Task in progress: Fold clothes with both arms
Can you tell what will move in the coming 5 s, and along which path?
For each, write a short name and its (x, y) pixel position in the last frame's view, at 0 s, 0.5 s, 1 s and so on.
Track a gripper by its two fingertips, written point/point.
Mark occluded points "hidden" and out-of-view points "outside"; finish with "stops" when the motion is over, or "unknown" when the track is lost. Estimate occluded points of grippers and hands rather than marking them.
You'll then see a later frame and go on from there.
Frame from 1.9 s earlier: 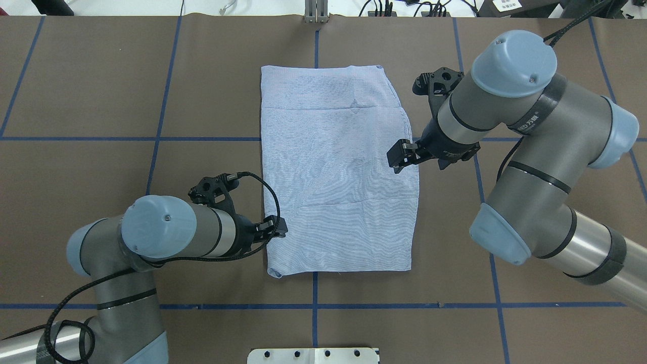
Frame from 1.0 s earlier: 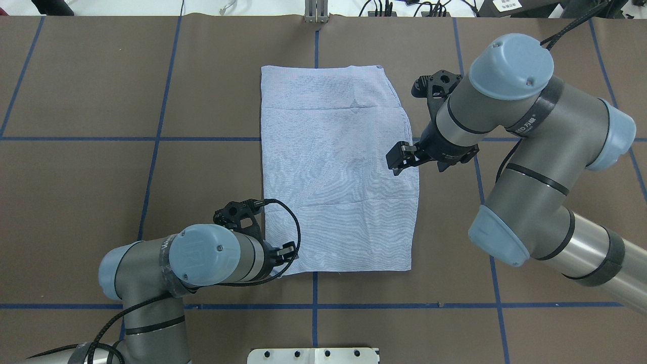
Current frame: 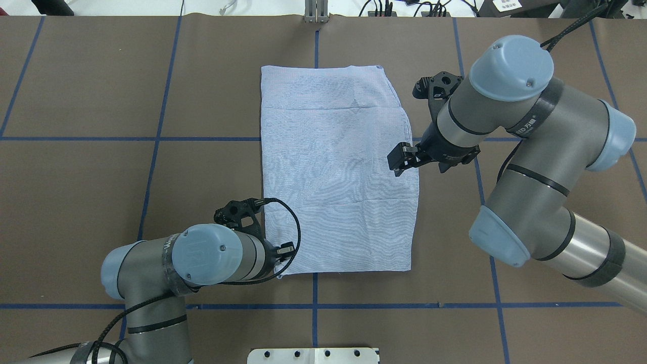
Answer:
robot's right gripper: (397, 173)/(438, 169) (376, 191)/(417, 194) (352, 230)/(392, 241) (353, 241)/(390, 258) (360, 243)/(395, 262) (362, 250)/(397, 268) (362, 254)/(397, 273) (362, 259)/(397, 278) (362, 261)/(397, 280) (365, 264)/(389, 277) (374, 263)/(378, 266)

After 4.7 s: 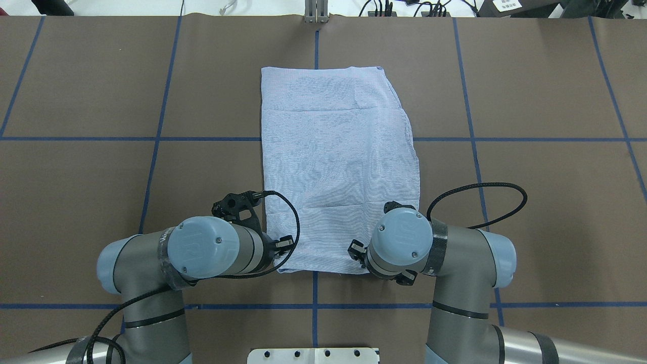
light blue striped shirt: (340, 172) (340, 172) (341, 180) (345, 202) (348, 223) (340, 232) (341, 217) (340, 204) (340, 197) (341, 192) (341, 189)
robot's left gripper: (276, 253)/(277, 253) (276, 253)/(276, 253) (278, 253)/(279, 253) (279, 261)/(279, 261) (266, 303)/(267, 303) (258, 324)/(259, 324) (262, 246)/(262, 246) (272, 174)/(273, 174) (281, 147)/(281, 147) (288, 139)/(288, 139) (283, 134)/(291, 131)
robot's right gripper: (366, 264)/(387, 275) (375, 262)/(375, 262) (372, 260)/(373, 260) (375, 283)/(375, 284) (373, 330)/(374, 331) (379, 313)/(380, 313) (383, 239)/(384, 239) (377, 185)/(377, 185) (374, 154)/(374, 154) (370, 144)/(370, 144) (363, 139)/(368, 142)

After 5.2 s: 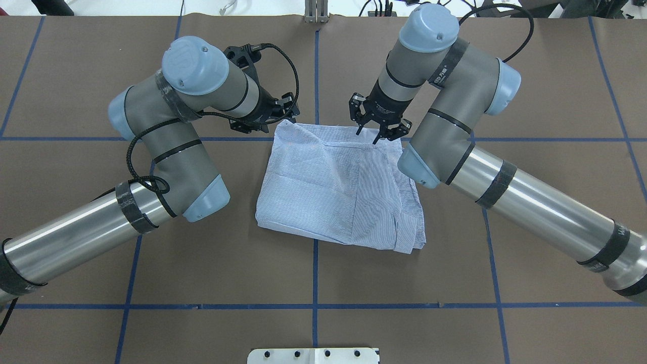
robot's left gripper: (269, 128)/(291, 120) (236, 123)/(271, 111) (166, 103)/(206, 97) (38, 57)/(82, 64) outside outside outside outside outside outside outside
robot's right gripper: (360, 133)/(374, 141) (345, 118)/(379, 136) (381, 105)/(417, 118) (476, 79)/(515, 84) (594, 84)/(634, 78) outside outside outside outside outside outside

